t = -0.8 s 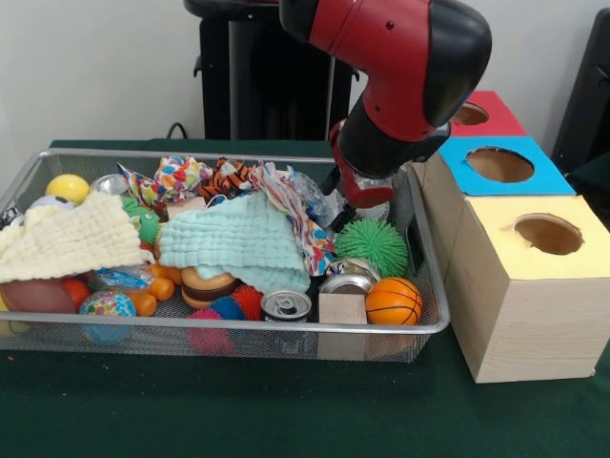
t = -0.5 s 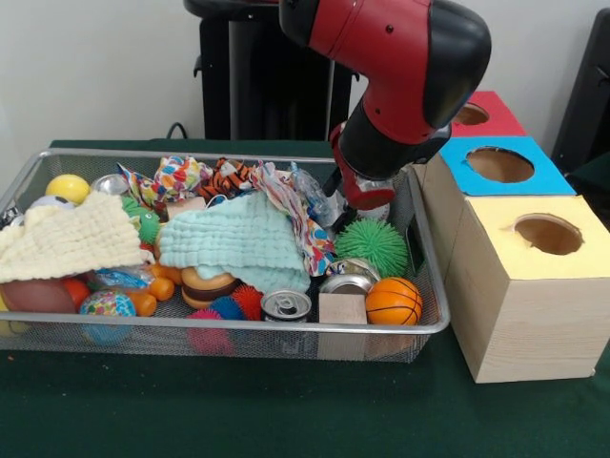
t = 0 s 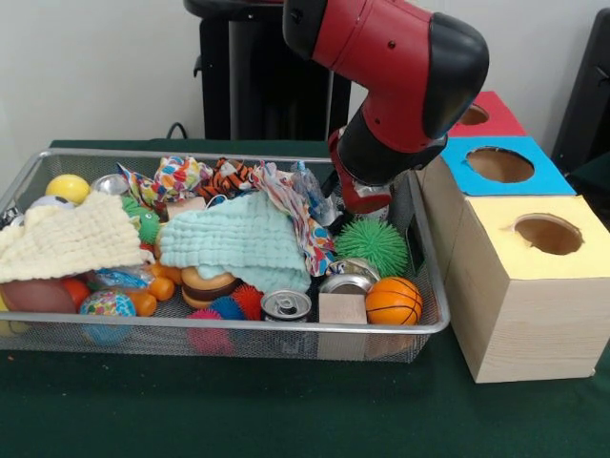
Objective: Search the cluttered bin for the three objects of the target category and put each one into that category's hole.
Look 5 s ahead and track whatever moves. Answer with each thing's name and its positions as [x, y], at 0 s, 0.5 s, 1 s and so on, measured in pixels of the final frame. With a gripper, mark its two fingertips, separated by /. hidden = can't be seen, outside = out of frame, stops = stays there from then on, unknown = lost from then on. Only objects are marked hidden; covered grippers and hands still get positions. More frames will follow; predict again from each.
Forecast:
crushed clear plastic bottle: [311, 197] [314, 198] [306, 192] [299, 188] [293, 185] [298, 184] [307, 184] stops
gripper: [329, 223]/[320, 197] [328, 212]/[319, 185] [325, 209]/[316, 182] [311, 195]/[311, 195] [306, 193]/[306, 193] [315, 184]/[315, 184] [348, 137]/[348, 137] [361, 123]/[361, 123] [350, 150]/[345, 120] [330, 179]/[322, 151] [312, 182]/[306, 154]

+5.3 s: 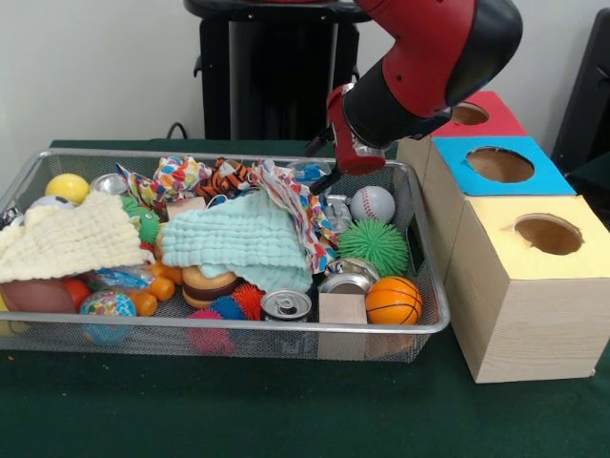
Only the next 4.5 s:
gripper: [309, 182]/[303, 154] [307, 184]/[301, 156] [302, 187]/[297, 159] [304, 188]/[299, 160] [313, 190]/[307, 162] [316, 190]/[310, 163] [315, 190]/[310, 163] [313, 182]/[306, 154] [327, 172]/[318, 144] [335, 164]/[326, 137]

